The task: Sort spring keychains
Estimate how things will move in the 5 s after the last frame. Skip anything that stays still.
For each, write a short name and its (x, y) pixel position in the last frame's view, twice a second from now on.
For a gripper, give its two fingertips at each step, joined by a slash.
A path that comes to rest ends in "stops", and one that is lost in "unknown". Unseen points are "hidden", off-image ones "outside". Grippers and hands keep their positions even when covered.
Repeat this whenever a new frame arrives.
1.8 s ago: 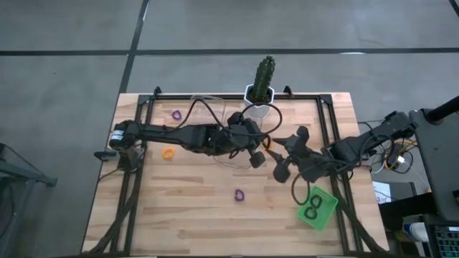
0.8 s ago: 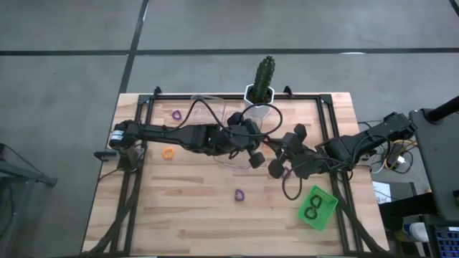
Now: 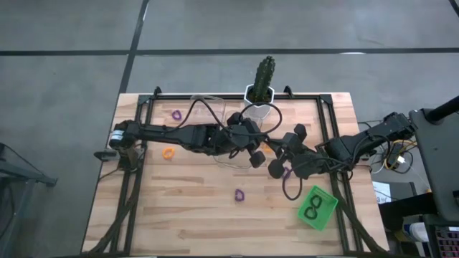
black spring keychain: (266, 140) (266, 139) (278, 157) (300, 183) (314, 199) (316, 203) (313, 209) stops
robot's left gripper: (264, 133)/(265, 135) (258, 131)/(263, 139) (234, 120)/(239, 127) (201, 129)/(206, 134) (195, 134)/(199, 139) (193, 136)/(196, 141) (193, 137)/(196, 142) (193, 138)/(197, 142) (194, 140)/(197, 145) stops
robot's right gripper: (266, 141)/(266, 141) (268, 141)/(268, 140) (281, 146)/(282, 145) (309, 193)/(309, 192) (322, 208)/(322, 207) (322, 210)/(324, 208) (305, 194)/(306, 192) (296, 167)/(298, 164) (293, 162)/(300, 156) (292, 158)/(304, 155) (295, 155)/(306, 154)

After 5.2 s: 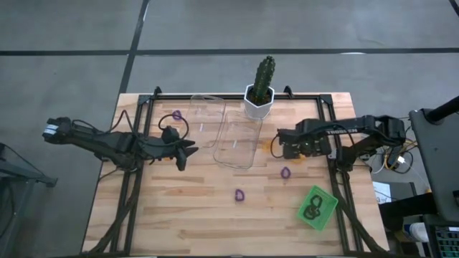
orange spring keychain: (297, 157) (297, 157) (296, 157) (295, 157) (294, 157) (287, 151) (263, 133) (235, 126) (223, 131) (211, 135) (203, 138)
robot's left gripper: (195, 142)/(197, 147) (195, 142)/(197, 147) (195, 142)/(197, 147) (195, 142)/(197, 147) (195, 142)/(197, 147) (195, 142)/(197, 147) (195, 142)/(198, 147) (198, 140)/(200, 146) (197, 137)/(200, 143) (200, 133)/(202, 140) (204, 136)/(205, 139)
robot's right gripper: (300, 158)/(311, 157) (295, 162)/(306, 161) (293, 159)/(304, 160) (292, 158)/(302, 158) (296, 156)/(298, 157) (291, 149)/(291, 149) (267, 132)/(267, 132) (232, 125)/(232, 125) (209, 132)/(209, 132) (208, 135)/(208, 135) (207, 137)/(208, 137)

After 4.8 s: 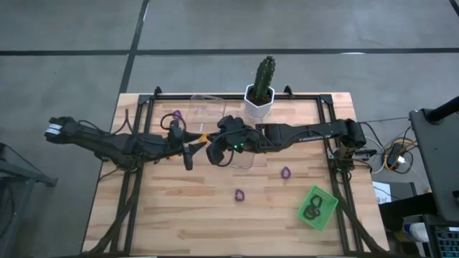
orange spring keychain: (204, 138) (202, 138) (197, 130) (197, 114) (202, 116) (206, 122) (206, 124) stops
robot's left gripper: (203, 134)/(205, 141) (204, 137)/(205, 138) (199, 131)/(200, 132) (195, 109)/(196, 109) (203, 120)/(204, 120) (203, 123)/(204, 124) stops
robot's right gripper: (207, 136)/(208, 136) (207, 140)/(207, 139) (215, 150)/(219, 144) (220, 158)/(223, 151) (223, 152)/(227, 145) stops

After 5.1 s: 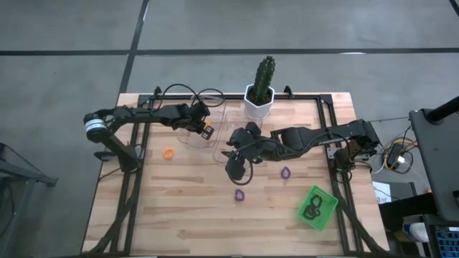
robot's left gripper: (203, 125)/(204, 126) (203, 125)/(204, 126) (203, 124)/(204, 125) (201, 122)/(207, 125) (196, 119)/(210, 125) (198, 122)/(212, 127) (178, 110)/(194, 115) (152, 135)/(170, 141) (161, 154)/(175, 164) (169, 151)/(181, 163) (170, 154)/(180, 165)

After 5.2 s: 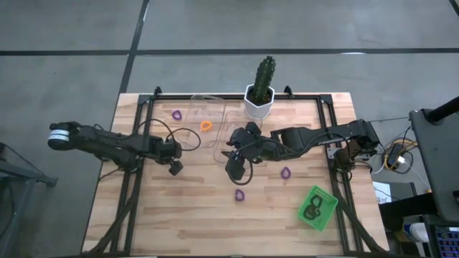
robot's left gripper: (170, 155)/(181, 167) (170, 157)/(182, 165) (170, 155)/(183, 163) (169, 155)/(182, 163) (167, 158)/(172, 160) (170, 160)/(171, 161) (175, 131)/(175, 131) (200, 109)/(200, 109) (207, 121)/(207, 121) (205, 122)/(205, 122) (205, 125)/(205, 125)

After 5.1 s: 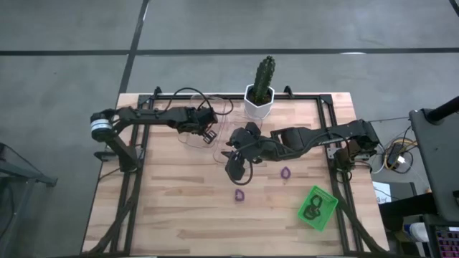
robot's left gripper: (204, 125)/(204, 126) (206, 123)/(206, 123) (206, 123)/(208, 125) (206, 119)/(210, 122) (192, 102)/(197, 106) (178, 110)/(181, 111) (177, 115)/(178, 116) (171, 116)/(172, 117) (169, 119)/(170, 120) (169, 128)/(170, 129) (168, 128)/(168, 129)
robot's right gripper: (222, 152)/(226, 145) (222, 152)/(226, 145) (222, 152)/(226, 145) (222, 152)/(226, 145) (222, 152)/(226, 145) (222, 152)/(226, 145) (225, 155)/(228, 147) (269, 147)/(273, 142) (273, 147)/(276, 143) (280, 146)/(283, 143) (275, 153)/(278, 148)

